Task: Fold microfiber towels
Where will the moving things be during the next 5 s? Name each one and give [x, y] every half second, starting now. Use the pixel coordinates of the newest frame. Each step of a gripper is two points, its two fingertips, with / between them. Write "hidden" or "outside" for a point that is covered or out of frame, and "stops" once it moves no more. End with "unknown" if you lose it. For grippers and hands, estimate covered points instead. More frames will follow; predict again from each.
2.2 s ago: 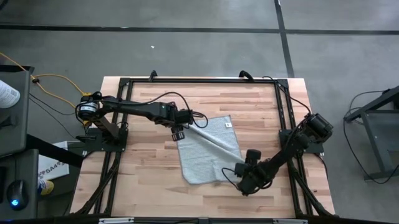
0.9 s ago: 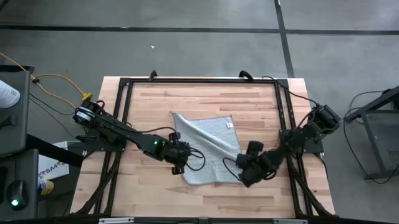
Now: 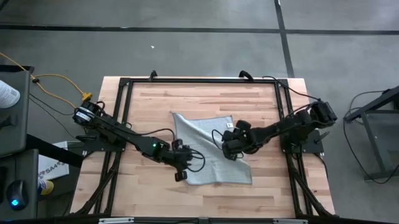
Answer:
robot's left gripper: [191, 159]/[192, 163] [190, 165]/[190, 165] [190, 171]/[190, 171] [191, 178]/[191, 178] [189, 182]/[189, 182] [185, 187]/[185, 187] [184, 182]/[184, 182] [182, 177]/[182, 177] [179, 166]/[179, 166] [178, 185]/[178, 185] [173, 166]/[173, 166]
robot's right gripper: [229, 140]/[232, 134] [228, 129]/[229, 129] [226, 127]/[226, 127] [225, 124]/[225, 124] [224, 124]/[224, 124] [227, 119]/[227, 119] [225, 117]/[225, 117] [224, 120]/[224, 120] [226, 144]/[226, 144] [234, 159]/[234, 159] [232, 146]/[232, 145]

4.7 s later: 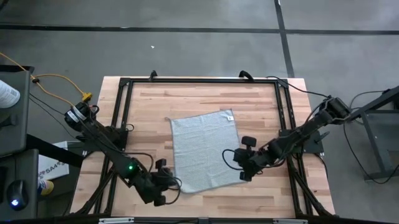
robot's left gripper: [177, 184]/[177, 184] [169, 154]/[169, 154] [165, 142]/[165, 142] [169, 133]/[169, 133] [168, 122]/[168, 122] [169, 117]/[169, 117] [170, 116]/[172, 119] stops
robot's right gripper: [234, 159]/[234, 159] [235, 134]/[235, 134] [230, 123]/[230, 123] [232, 115]/[232, 115] [232, 111]/[232, 111] [233, 110]/[234, 107] [233, 106]/[234, 104] [232, 112]/[234, 108] stops

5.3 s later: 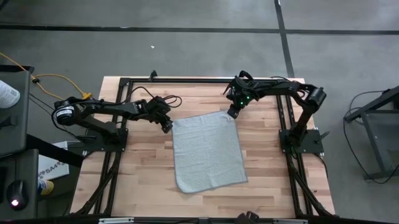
light blue microfiber towel: [208, 151] [208, 151] [208, 151] [208, 151] [208, 151] [208, 151] [208, 151] [208, 149] [208, 147] [208, 144] [206, 141]
robot's left gripper: [170, 118]/[173, 121] [170, 118]/[173, 122] [171, 120]/[173, 123] [169, 115]/[171, 119] [170, 119]/[172, 122] [172, 120]/[173, 123] [174, 123]/[174, 123] [172, 123]/[172, 123] [169, 115]/[169, 115] [173, 108]/[173, 108] [171, 102]/[171, 102]
robot's right gripper: [230, 111]/[231, 110] [230, 111]/[230, 111] [230, 111]/[230, 111] [230, 111]/[230, 111] [229, 112]/[229, 112] [229, 112]/[229, 112] [229, 112]/[229, 112] [229, 112]/[229, 112] [230, 106]/[230, 106] [236, 104]/[236, 104] [237, 108]/[237, 108]

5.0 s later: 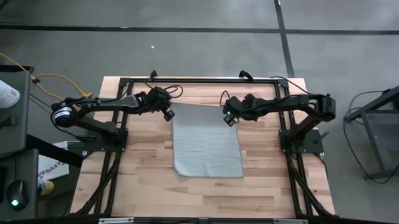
robot's left gripper: [171, 102]/[171, 102] [174, 104]/[174, 104] [175, 101]/[175, 101] [176, 96]/[176, 96] [176, 109]/[176, 109] [174, 118]/[174, 118] [175, 127]/[175, 127] [175, 134]/[175, 134] [175, 141]/[175, 141] [176, 144]/[176, 144] [177, 151]/[177, 151]
robot's right gripper: [237, 108]/[237, 108] [241, 101]/[241, 101] [242, 100]/[242, 100] [243, 96]/[243, 96] [243, 108]/[243, 108] [240, 119]/[240, 119] [243, 128]/[243, 128] [242, 136]/[242, 136] [242, 142]/[242, 142] [242, 148]/[242, 148] [241, 153]/[241, 153]

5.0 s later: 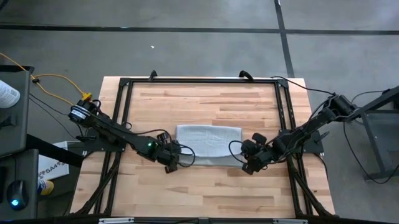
robot's left gripper: [177, 151]/[177, 151] [177, 153]/[177, 153] [176, 155]/[176, 155] [176, 156]/[176, 156] [176, 158]/[176, 158] [175, 159]/[175, 159] [175, 161]/[175, 161] [174, 162]/[174, 162] [174, 161]/[175, 166] [174, 159]/[176, 166] [174, 158]/[175, 167]
robot's right gripper: [241, 153]/[241, 153] [240, 158]/[240, 158] [240, 160]/[240, 160] [241, 161]/[241, 161] [241, 161]/[241, 160] [242, 163]/[242, 163] [242, 164]/[242, 164] [243, 166]/[243, 166] [242, 167]/[242, 167] [242, 169]/[243, 165] [241, 171]/[243, 163]

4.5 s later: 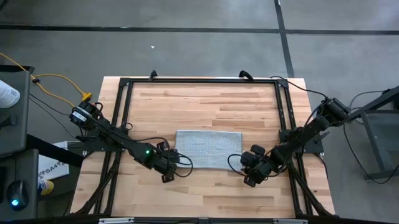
robot's left gripper: [174, 159]/[176, 166] [174, 158]/[175, 167] [167, 152]/[169, 163] [170, 150]/[172, 160] [172, 140]/[175, 150] [178, 127]/[180, 137] [180, 120]/[181, 129] [178, 121]/[179, 129] [178, 122]/[179, 130] [178, 127]/[179, 134] [180, 125]/[180, 133]
robot's right gripper: [242, 169]/[243, 165] [241, 171]/[243, 163] [241, 171]/[243, 163] [236, 161]/[239, 153] [237, 149]/[241, 143] [236, 138]/[238, 132] [234, 132]/[237, 127] [236, 129]/[238, 124] [238, 131]/[240, 126] stops

